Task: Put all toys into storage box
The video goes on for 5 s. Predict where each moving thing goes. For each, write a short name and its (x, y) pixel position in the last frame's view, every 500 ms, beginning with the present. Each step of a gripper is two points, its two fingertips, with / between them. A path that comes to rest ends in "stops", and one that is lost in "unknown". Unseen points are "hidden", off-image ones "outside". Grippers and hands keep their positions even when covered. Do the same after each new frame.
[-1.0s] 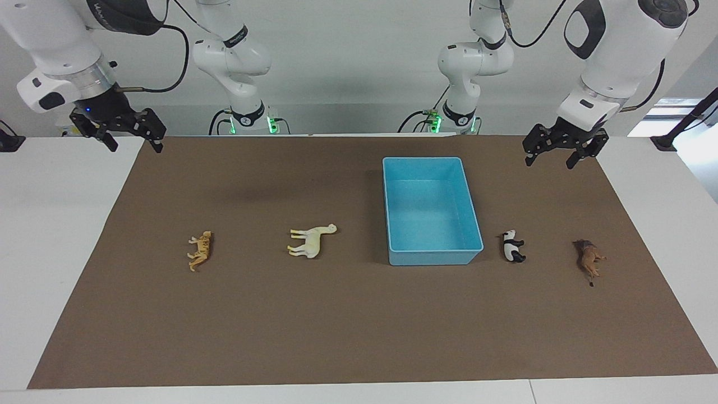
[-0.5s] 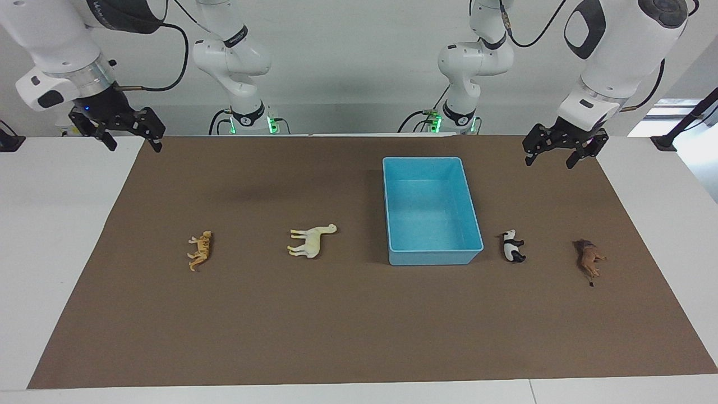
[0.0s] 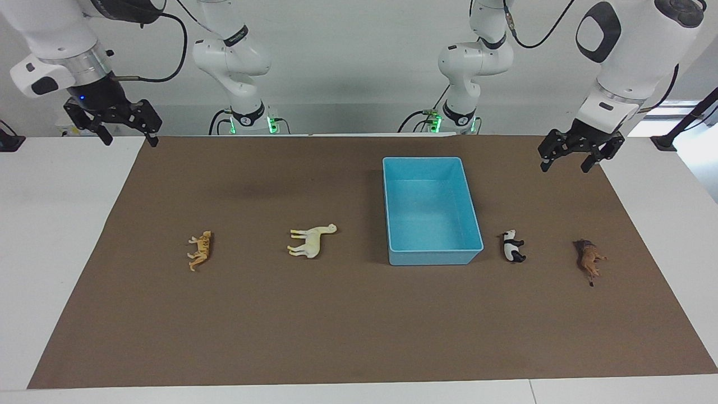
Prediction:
orange toy tiger: (201, 250) (201, 250) (201, 250) (201, 250) (201, 251) (200, 251) (200, 251) (213, 237) (270, 206) (400, 181) (428, 198)
black and white toy panda: (513, 247) (513, 247) (513, 247) (513, 247) (514, 248) (522, 245) (473, 226) (430, 220) (425, 211) stops
robot's left gripper: (547, 170)/(584, 170) (526, 220)/(559, 219) (511, 234)/(541, 233) (502, 243)/(531, 243) (503, 246)/(527, 246) (512, 247)/(530, 247) (470, 222)/(488, 219) (444, 217)/(474, 211) (571, 223)/(606, 224) (593, 242)/(627, 245) (585, 252)/(619, 255)
robot's right gripper: (110, 142)/(153, 144) (132, 179)/(172, 180) (162, 239)/(198, 238) (187, 257)/(220, 255) (182, 252)/(214, 250) (188, 254)/(217, 252) (198, 253)/(209, 254) (193, 248)/(205, 248) (273, 199)/(287, 200) (392, 183)/(404, 184) (425, 202)/(437, 201)

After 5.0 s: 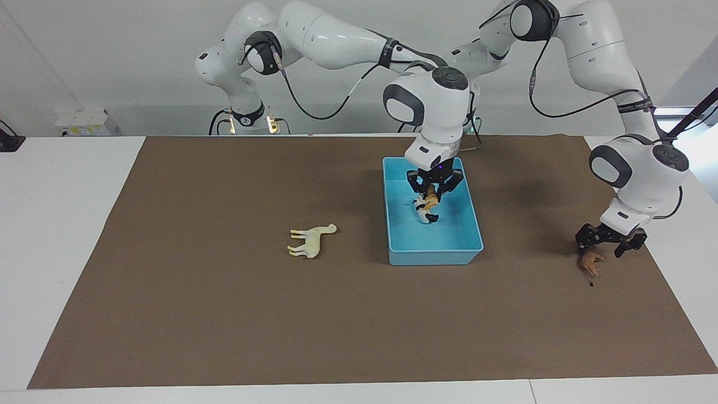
orange toy tiger: (430, 199) (412, 244) stops
cream toy horse: (311, 240) (311, 240) (311, 240) (311, 240) (311, 240) (311, 240) (311, 238) (380, 197) (419, 191) (418, 205) (408, 206)
brown toy lion: (590, 259) (590, 259) (590, 259) (592, 263) (538, 235) (456, 223) (411, 235) stops
robot's left gripper: (585, 252)/(618, 255) (581, 257)/(613, 259) (581, 259)/(613, 261) (585, 262)/(607, 263) (528, 233)/(550, 230) (436, 210)/(465, 203) (490, 180)/(523, 173) (534, 147)/(570, 143) (542, 155)/(579, 152) (539, 147)/(576, 145) (534, 147)/(572, 145)
robot's right gripper: (425, 201)/(437, 201) (397, 194)/(431, 198) (327, 206)/(363, 214) (290, 239)/(322, 248) (290, 246)/(319, 252) (299, 245)/(326, 251) (305, 245)/(319, 248) (373, 189)/(391, 192) (418, 196)/(434, 199) (411, 186)/(442, 193) (332, 167)/(372, 174)

